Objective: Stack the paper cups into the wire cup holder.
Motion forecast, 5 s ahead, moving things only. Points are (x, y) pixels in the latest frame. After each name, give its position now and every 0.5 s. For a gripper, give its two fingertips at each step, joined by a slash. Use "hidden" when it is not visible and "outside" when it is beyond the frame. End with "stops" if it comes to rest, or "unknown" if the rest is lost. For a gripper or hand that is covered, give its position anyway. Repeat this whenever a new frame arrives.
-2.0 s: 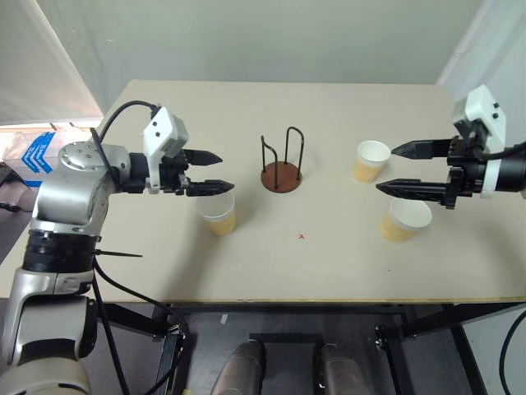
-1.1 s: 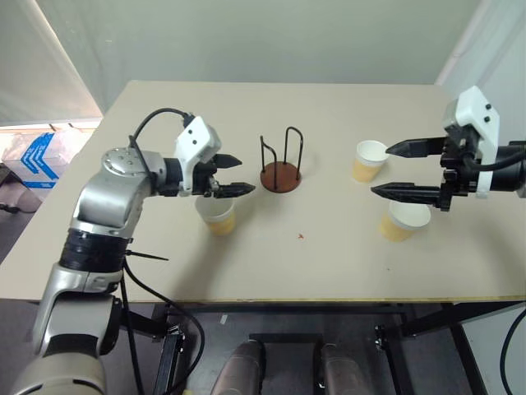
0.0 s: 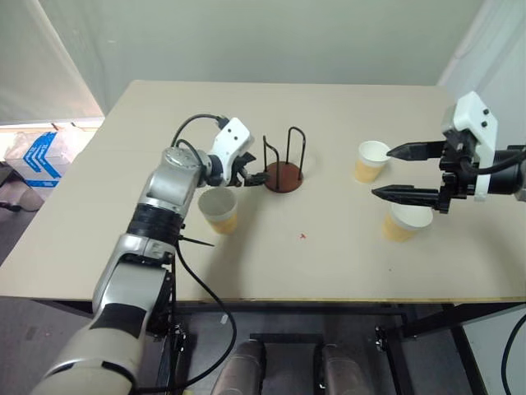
wire cup holder with wooden base: (282, 165) (283, 165) (285, 165) (293, 165) (321, 202) (327, 225) (325, 230) (322, 230) (322, 230) (317, 230) (317, 230)
left gripper: (256, 158)/(270, 177) (272, 161)/(285, 178) (282, 160)/(290, 169) (292, 165)/(294, 167) (316, 200)/(318, 203) (321, 227)/(321, 232) (311, 231)/(310, 246) (302, 215)/(301, 251) (287, 165)/(292, 205) (262, 167)/(272, 204) (247, 163)/(258, 202)
right gripper: (386, 154)/(372, 191) (388, 153)/(373, 191) (390, 156)/(373, 193) (394, 156)/(376, 192) (441, 157)/(421, 198) (421, 186)/(411, 234) (414, 183)/(404, 231) (408, 175)/(396, 221) (381, 131)/(367, 169) (370, 146)/(365, 178) (369, 156)/(369, 179)

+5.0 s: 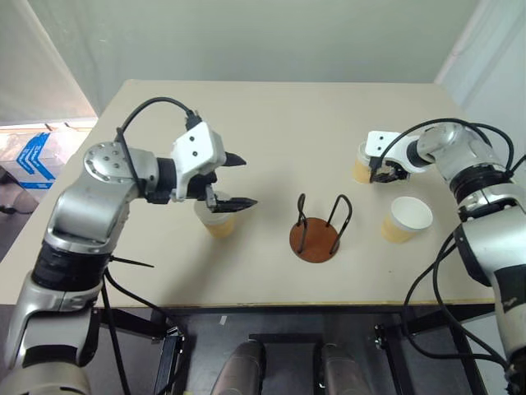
yellow and white paper cup: (371, 162) (372, 161) (372, 150) (350, 171) (329, 192) (317, 218) (315, 223) stops
yellow and white paper cup: (215, 213) (215, 213) (212, 214) (212, 214) (212, 214) (212, 214) (212, 214) (212, 214) (213, 213) (226, 206) (266, 173)
left gripper: (247, 163)/(258, 202) (247, 165)/(257, 203) (248, 144)/(256, 188) (254, 150)/(259, 196) (257, 156)/(261, 202) (220, 162)/(224, 205) (194, 187)/(189, 229) (205, 204)/(198, 238) (214, 213)/(211, 235) (227, 214)/(230, 223) (262, 178)/(269, 194)
right gripper: (369, 156)/(369, 179) (369, 161)/(367, 171) (379, 154)/(372, 167) (358, 176)/(353, 189) (335, 196)/(334, 209) (333, 146)/(332, 173) (323, 158)/(325, 188) (327, 171)/(329, 202) (337, 173)/(337, 204) (351, 171)/(349, 203) (375, 161)/(372, 193)

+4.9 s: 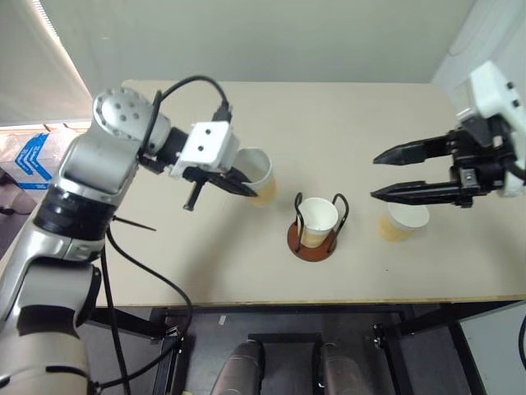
wire cup holder with wooden base: (315, 230) (320, 232) (323, 233) (327, 233) (330, 232) (332, 231) (330, 229) (328, 228) stops
yellow and white paper cup: (315, 223) (321, 225) (324, 226) (328, 226) (331, 226) (334, 225) (331, 224) (330, 223) (329, 223) stops
yellow and white paper cup: (254, 176) (313, 160) (332, 194) (337, 210) (337, 216) (336, 220) (333, 218) (331, 217) (331, 217) stops
yellow and white paper cup: (403, 218) (409, 221) (413, 223) (415, 223) (417, 224) (417, 225) (414, 223) (411, 221) (400, 219) (371, 214) (341, 208)
left gripper: (251, 182)/(258, 196) (307, 165)/(314, 184) (326, 198)/(328, 214) (339, 203)/(331, 225) (349, 189)/(329, 222) (322, 167)/(306, 207) (278, 158)/(276, 199) (268, 161)/(269, 203) (264, 165)/(265, 206) (264, 168)/(263, 209) (264, 172)/(261, 213)
right gripper: (372, 162)/(370, 194) (386, 156)/(381, 189) (408, 149)/(399, 180) (420, 147)/(408, 179) (423, 150)/(410, 181) (421, 172)/(407, 207) (412, 209)/(402, 246) (405, 221)/(398, 249) (394, 223)/(389, 238) (369, 215)/(369, 230) (344, 207)/(348, 223)

